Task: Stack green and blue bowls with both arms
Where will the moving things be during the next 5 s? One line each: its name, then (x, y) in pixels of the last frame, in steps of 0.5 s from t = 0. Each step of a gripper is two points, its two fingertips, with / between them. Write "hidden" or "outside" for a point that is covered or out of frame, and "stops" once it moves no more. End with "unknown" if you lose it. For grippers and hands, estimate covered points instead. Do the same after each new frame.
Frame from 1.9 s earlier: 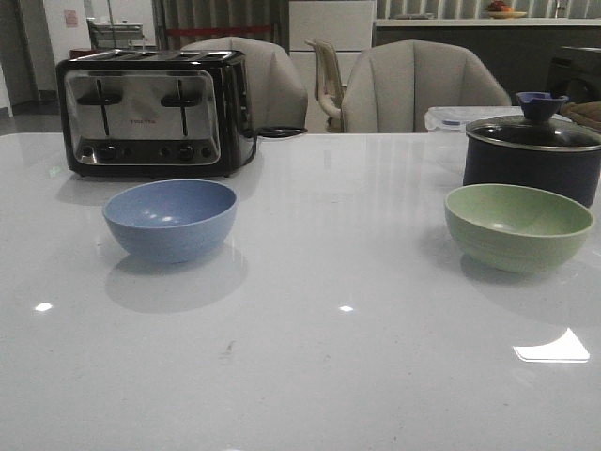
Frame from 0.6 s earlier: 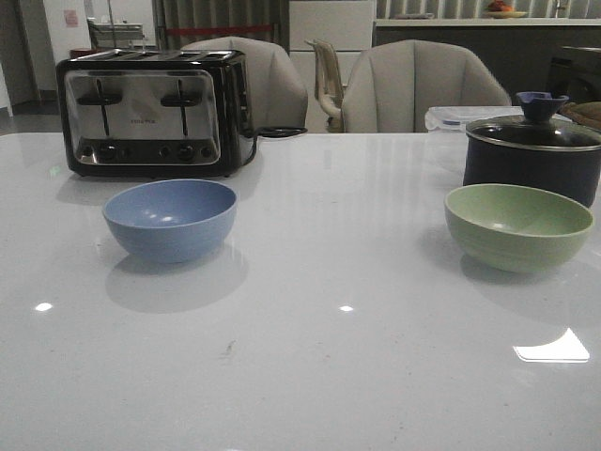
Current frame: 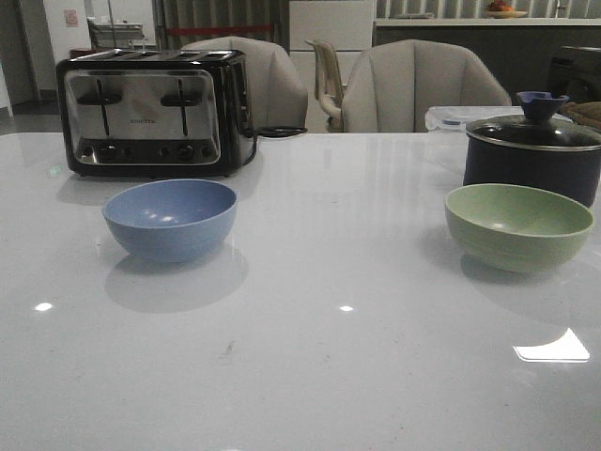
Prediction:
green bowl: (518, 227) (518, 227) (518, 227) (518, 227) (518, 227) (474, 203) (419, 172) (349, 219) (318, 263) stops
robot's right gripper: outside outside outside (577, 193)/outside (549, 229)/(594, 227) (561, 239)/(584, 239) (505, 160)/(524, 158) (373, 207)/(391, 208) (353, 258)/(390, 257) (382, 159)/(423, 149) (599, 152)/outside

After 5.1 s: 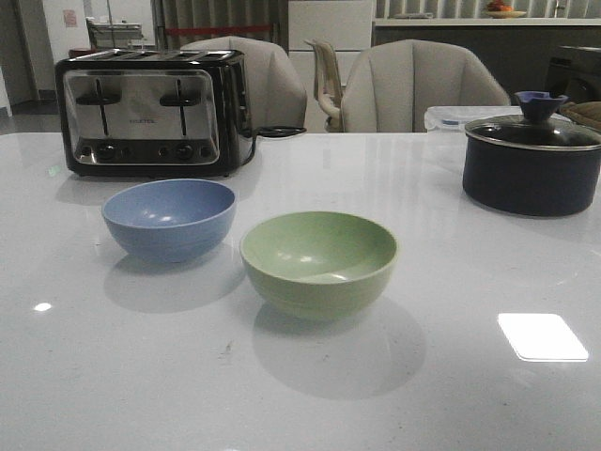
blue bowl: (170, 220) (170, 220) (170, 220) (170, 220) (177, 195) (222, 105) (322, 201) (319, 237) stops
robot's left gripper: outside outside (68, 189)/(115, 194) (112, 224)/(144, 227) (119, 199)/(130, 200) (181, 93)/(193, 92) (270, 196)/(282, 196) (256, 192)/(297, 193) (208, 41)/(258, 32) outside outside

